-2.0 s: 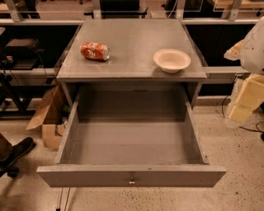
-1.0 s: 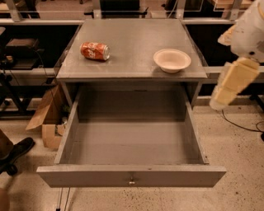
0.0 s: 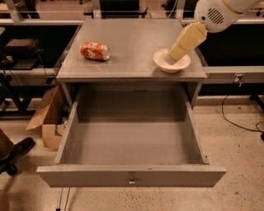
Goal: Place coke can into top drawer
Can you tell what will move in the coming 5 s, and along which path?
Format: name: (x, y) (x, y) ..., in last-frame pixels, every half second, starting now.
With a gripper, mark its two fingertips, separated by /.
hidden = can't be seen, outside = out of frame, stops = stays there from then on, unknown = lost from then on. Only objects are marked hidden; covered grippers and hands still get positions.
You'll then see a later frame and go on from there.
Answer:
yellow-fingered robot gripper: (168, 61)/(198, 11) (161, 60)/(194, 12) (127, 50)/(164, 10) (89, 28)/(133, 3) (67, 19)/(115, 1) (55, 18)/(103, 2) (42, 16)/(91, 3) (44, 26)/(92, 13) (56, 31)/(101, 18) (71, 36)/(113, 23) (83, 44)/(124, 31)

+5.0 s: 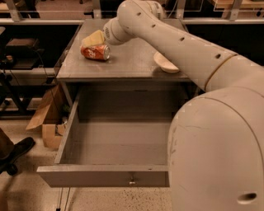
red coke can: (95, 51) (95, 51) (95, 51) (95, 51) (95, 51) (95, 51) (95, 51) (90, 52) (87, 53) stops
yellow-fingered robot gripper: (83, 44)/(124, 31) (81, 47)/(123, 34) (78, 48)/(120, 37) (76, 49)/(118, 39) (76, 50)/(116, 40) (76, 52)/(116, 41) (75, 53)/(115, 42) (83, 54)/(102, 45) (85, 54)/(97, 47) stops

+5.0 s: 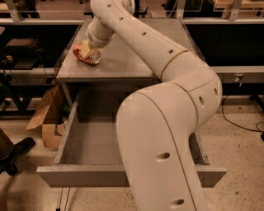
red coke can: (87, 54) (95, 51) (102, 46) (105, 48) (111, 55) (110, 62) (110, 69) (110, 82) (109, 97) (108, 101) (107, 104)
yellow-fingered robot gripper: (84, 55)/(95, 48) (91, 52)/(102, 45) (99, 46)/(110, 40) (102, 48)/(113, 40) (109, 56)/(117, 47) (109, 62)/(117, 53) (109, 69)/(116, 59) (109, 81)/(116, 72) (108, 96)/(116, 88) (106, 98)/(115, 91) (104, 101)/(114, 95)

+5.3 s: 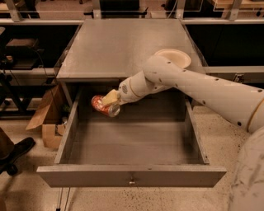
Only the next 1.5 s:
red coke can: (106, 106) (103, 107) (100, 109) (99, 110)
yellow-fingered robot gripper: (103, 102)/(113, 97) (100, 104)/(110, 99) (97, 105)/(108, 100) (95, 106)/(106, 101)

